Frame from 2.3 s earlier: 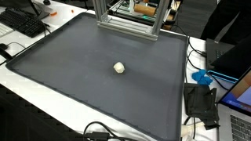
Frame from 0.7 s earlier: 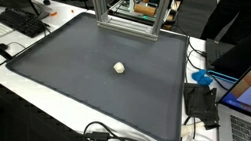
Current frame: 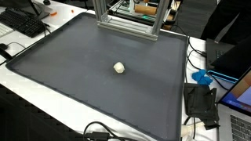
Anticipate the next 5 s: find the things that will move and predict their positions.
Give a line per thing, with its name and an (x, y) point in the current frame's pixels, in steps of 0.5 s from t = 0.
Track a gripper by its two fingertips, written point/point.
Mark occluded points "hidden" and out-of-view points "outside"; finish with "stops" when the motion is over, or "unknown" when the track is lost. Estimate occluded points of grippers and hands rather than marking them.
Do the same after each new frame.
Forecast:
wooden dough roller: (146, 7) (145, 6) (143, 5) (143, 3) (141, 9) (138, 22) (131, 39) (126, 47) (123, 50) (120, 54) (121, 57)
black two-finger gripper: outside outside outside outside outside outside (117, 16)/(140, 16) (115, 20)/(137, 21) (112, 26)/(133, 27) (108, 32)/(129, 33) (109, 36)/(130, 37)

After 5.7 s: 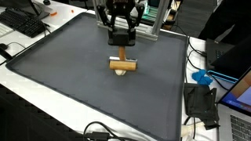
wooden dough roller: (123, 61) (123, 61) (123, 60) (124, 57) (124, 57) (122, 60) (121, 63) (118, 65) (117, 65) (119, 63) (121, 61)
black two-finger gripper: (111, 40)/(132, 41) (111, 40)/(132, 41) (112, 39)/(132, 40) (113, 38)/(133, 39) (113, 38)/(132, 40) (114, 39)/(131, 43) (114, 40)/(129, 45) (113, 40)/(126, 48) (113, 41)/(125, 48) (115, 40)/(127, 47) (117, 39)/(129, 46)

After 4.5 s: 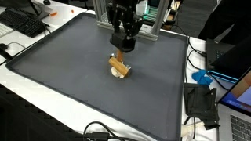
wooden dough roller: (119, 63) (121, 61) (124, 59) (124, 58) (121, 60) (120, 62) (120, 63) (121, 63) (120, 63) (121, 65) (122, 67)
black two-finger gripper: (115, 40)/(127, 47) (117, 39)/(129, 46) (118, 38)/(131, 45) (118, 38)/(132, 44) (113, 40)/(131, 43) (110, 42)/(130, 44) (110, 43)/(130, 43) (110, 44)/(129, 42) (110, 46)/(129, 42) (111, 48)/(129, 43) (113, 49)/(130, 44)

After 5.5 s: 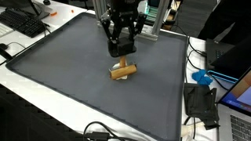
wooden dough roller: (123, 69) (127, 73) (126, 72) (125, 67) (124, 66) (125, 65) (127, 63) (126, 63) (121, 65) (117, 66) (114, 67)
black two-finger gripper: (114, 51)/(131, 46) (116, 54)/(135, 50) (114, 53)/(135, 50) (113, 47)/(134, 47) (114, 45)/(132, 48) (117, 44)/(132, 49) (120, 43)/(134, 49) (121, 42)/(131, 50) (117, 43)/(126, 51) (115, 43)/(121, 52) (112, 43)/(118, 52)

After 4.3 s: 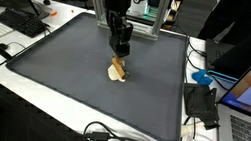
wooden dough roller: (119, 65) (116, 66) (114, 67) (116, 66) (120, 65) (125, 63) (125, 63) (119, 67) (112, 72) (106, 76) (103, 78)
black two-finger gripper: (116, 43)/(123, 52) (113, 43)/(120, 52) (111, 43)/(118, 52) (112, 43)/(120, 52) (116, 43)/(125, 51) (120, 42)/(130, 50) (120, 43)/(131, 51) (114, 46)/(125, 54) (107, 49)/(119, 57) (102, 52)/(114, 60) (100, 54)/(111, 63)

